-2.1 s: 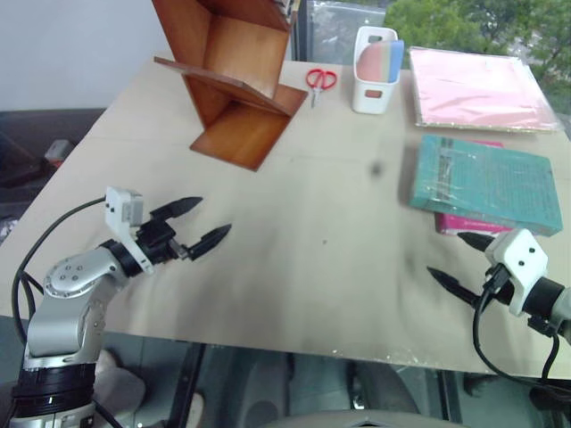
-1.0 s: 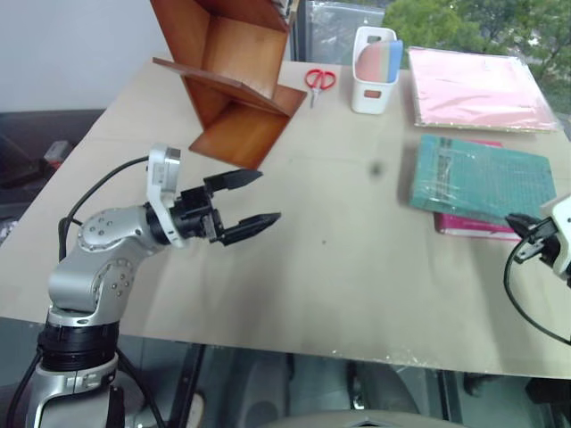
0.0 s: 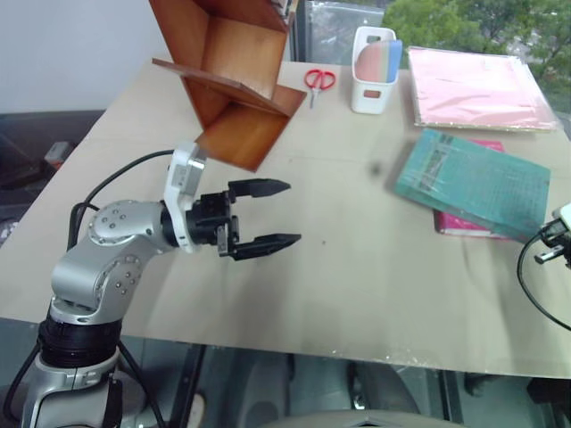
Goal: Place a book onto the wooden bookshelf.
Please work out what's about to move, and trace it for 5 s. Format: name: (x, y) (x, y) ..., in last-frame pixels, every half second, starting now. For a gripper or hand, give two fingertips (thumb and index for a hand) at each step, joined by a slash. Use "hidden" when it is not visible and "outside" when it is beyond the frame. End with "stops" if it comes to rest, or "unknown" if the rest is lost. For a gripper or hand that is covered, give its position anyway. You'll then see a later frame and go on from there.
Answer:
teal book: (476, 184) (465, 183) (461, 182) (460, 181) (457, 180) (454, 180) (450, 181) stops
left gripper: (292, 186)/(302, 236) (294, 188)/(305, 236) (297, 190)/(308, 236) (322, 184)/(328, 217) (364, 173)/(362, 188) (397, 169)/(379, 188) (396, 173)/(383, 199) (348, 173)/(360, 211) (310, 183)/(312, 240) (315, 179)/(320, 235) (321, 173)/(328, 229)
right gripper: (544, 225)/(542, 228) (524, 229)/(521, 232) (533, 228)/(530, 232) (528, 226)/(512, 239) (501, 224)/(465, 252) (490, 223)/(441, 253) (505, 212)/(461, 232) (534, 181)/(533, 185) (540, 174)/(538, 177) (537, 179)/(535, 183) (525, 191)/(523, 195)

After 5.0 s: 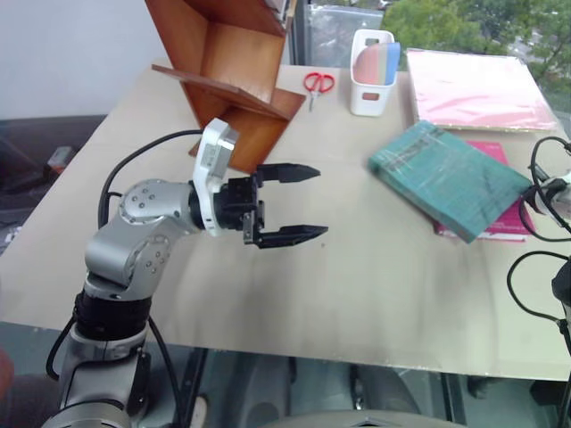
teal book: (450, 179) (433, 177) (431, 177) (416, 178) (394, 183) (379, 187) (380, 186) (382, 186) (390, 190) stops
pink book: (476, 191) (458, 189) (458, 189) (449, 188) (430, 189) (421, 192) (422, 191) (423, 192) (429, 196) stops
left gripper: (321, 173)/(328, 229) (319, 174)/(327, 228) (318, 176)/(326, 230) (310, 174)/(320, 230) (310, 177)/(321, 232) (306, 182)/(317, 235) (298, 184)/(310, 235) (291, 187)/(305, 235) (291, 187)/(306, 234) (303, 187)/(319, 228) (314, 191)/(332, 218)
right gripper: (525, 191)/(523, 195) (507, 193)/(505, 196) (511, 170)/(509, 175) (492, 170)/(490, 174) (469, 170)/(467, 173) (458, 174)/(456, 178) (421, 176)/(420, 179) (399, 176)/(398, 179) (428, 171)/(427, 174) (437, 169)/(435, 173) (429, 161)/(420, 171)
human hand on the left: outside outside (82, 152)/(79, 210) (100, 153)/(93, 207) outside outside outside outside outside outside outside

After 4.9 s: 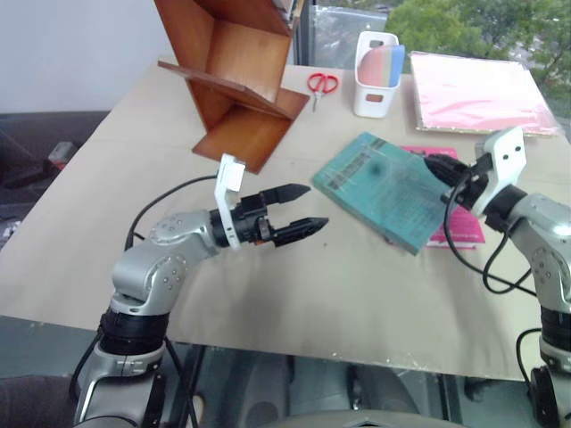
teal book: (390, 190) (394, 191) (392, 191) (395, 192) (397, 193) (397, 193) (399, 193) (396, 180) (384, 148) (371, 115) (364, 83)
left gripper: (311, 188)/(329, 219) (325, 203)/(343, 211) (340, 206)/(339, 213) (362, 202)/(354, 220) (382, 198)/(367, 224) (375, 187)/(360, 213) (373, 183)/(361, 206) (370, 180)/(361, 195) (353, 157)/(346, 167) (335, 135)/(331, 139) (309, 75)/(305, 84)
right gripper: (427, 155)/(424, 160) (437, 185)/(406, 215) (434, 210)/(398, 250) (436, 207)/(399, 246) (438, 197)/(398, 236) (438, 196)/(396, 232) (448, 214)/(410, 252) (463, 205)/(424, 246) (461, 184)/(421, 223) (459, 163)/(417, 200) (463, 155)/(423, 191)

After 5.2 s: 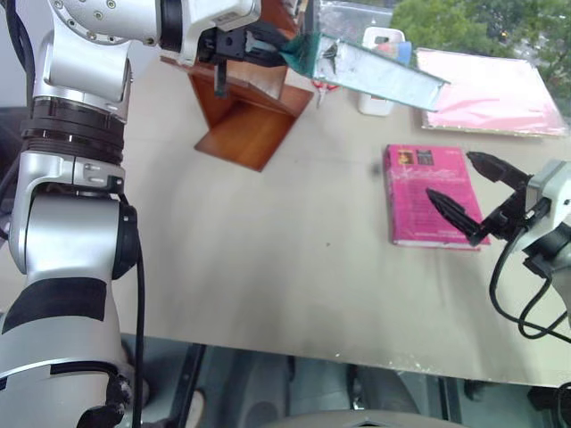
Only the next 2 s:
teal book: (361, 70) (282, 70) (232, 72) (223, 70) (223, 69)
left gripper: (297, 47)/(294, 59) (238, 50)/(234, 61) (203, 57)/(199, 69) (199, 38)/(204, 77) (240, 95)/(266, 140)
right gripper: (466, 153)/(426, 188) (437, 123)/(399, 166) (413, 103)/(377, 150) (410, 110)/(375, 157) (416, 147)/(386, 189)

